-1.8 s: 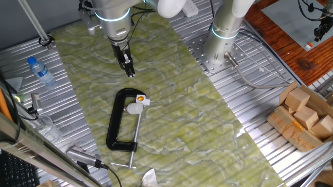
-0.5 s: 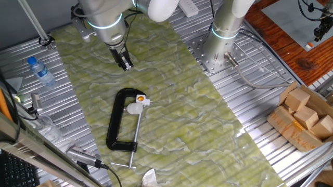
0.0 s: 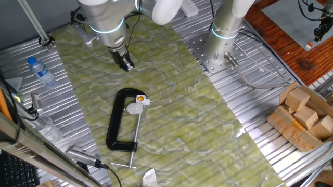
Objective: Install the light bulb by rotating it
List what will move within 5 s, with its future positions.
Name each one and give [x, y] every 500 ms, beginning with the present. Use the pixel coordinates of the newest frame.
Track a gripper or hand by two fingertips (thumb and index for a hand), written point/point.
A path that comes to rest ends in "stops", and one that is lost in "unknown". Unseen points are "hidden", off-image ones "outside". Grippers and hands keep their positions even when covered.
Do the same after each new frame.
gripper: [128, 69]/[128, 69] [128, 69]/[128, 69] [129, 69]/[129, 69] [129, 68]/[129, 68] [128, 69]/[128, 69] [128, 70]/[128, 70] [127, 85]/[125, 83] [133, 103]/[127, 96] [133, 107]/[129, 99] [134, 109]/[130, 101] [136, 109]/[133, 101]

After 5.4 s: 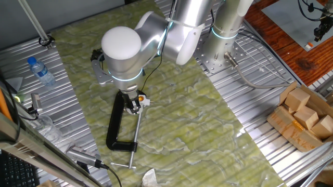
human hand: outside outside outside outside [326, 55]/[324, 39] outside [321, 54]/[316, 43] outside outside outside outside

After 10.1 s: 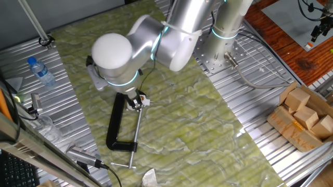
white light bulb: [134, 104] [136, 99] [138, 93] [140, 89] [141, 89] [141, 90] stops
gripper: [140, 107]/[135, 98] [140, 102]/[134, 94] [142, 96]/[136, 88] [145, 92]/[139, 85] [146, 92]/[139, 86] [146, 92]/[139, 86] stops

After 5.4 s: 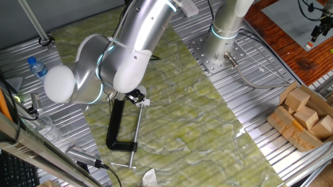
gripper: [146, 95]/[139, 89] [146, 95]/[138, 90] [146, 95]/[138, 90] [147, 97]/[137, 89] [146, 96]/[137, 89] [147, 96]/[135, 86] [148, 94]/[134, 84] [148, 89]/[133, 80] [150, 88]/[133, 81] [151, 87]/[134, 84] [152, 88]/[134, 86]

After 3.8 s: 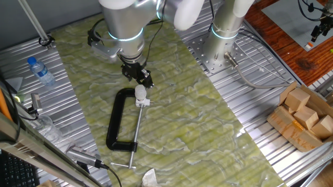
gripper: [149, 88]/[134, 80] [150, 87]/[133, 83] [151, 88]/[134, 86] [151, 89]/[134, 88] [151, 90]/[134, 89] [149, 91]/[136, 90] [149, 92]/[136, 91] [148, 92]/[138, 91] stops

